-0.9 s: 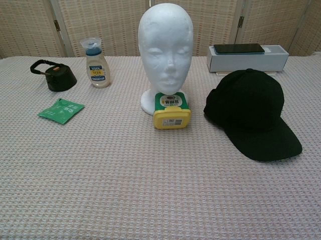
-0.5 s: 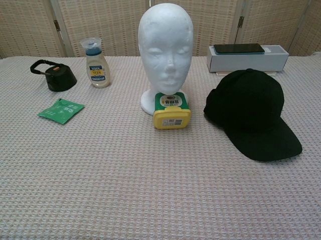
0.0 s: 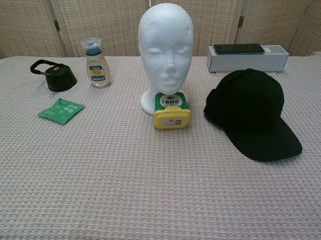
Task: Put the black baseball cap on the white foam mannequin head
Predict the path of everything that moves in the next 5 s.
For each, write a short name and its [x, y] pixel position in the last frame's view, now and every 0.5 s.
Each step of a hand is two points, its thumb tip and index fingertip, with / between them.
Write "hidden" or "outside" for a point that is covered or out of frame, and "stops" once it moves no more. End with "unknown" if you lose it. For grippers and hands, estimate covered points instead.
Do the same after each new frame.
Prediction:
black baseball cap: [252, 115] [252, 115] [252, 115] [252, 115] [252, 115] [252, 115] [251, 114] [251, 110] [264, 75] [268, 19] hidden
five-fingered robot hand: outside outside [320, 173]/[288, 142] [306, 172]/[273, 143] [290, 164]/[262, 138] [277, 156]/[255, 137] [276, 151]/[260, 140] [276, 142]/[266, 130] [292, 100]/[290, 85] [304, 32]/[307, 16] outside

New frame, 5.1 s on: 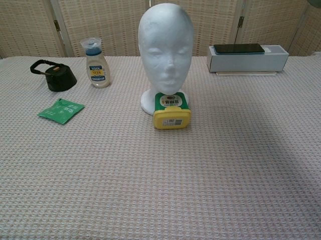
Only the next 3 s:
black baseball cap: hidden hidden [158, 0] [160, 10] [165, 32] [166, 35] [166, 35]
five-fingered robot hand: outside outside [172, 0]/[160, 0] [155, 26]/[143, 18] [169, 55]/[152, 37] [212, 73]/[183, 16] [303, 101]/[285, 19]

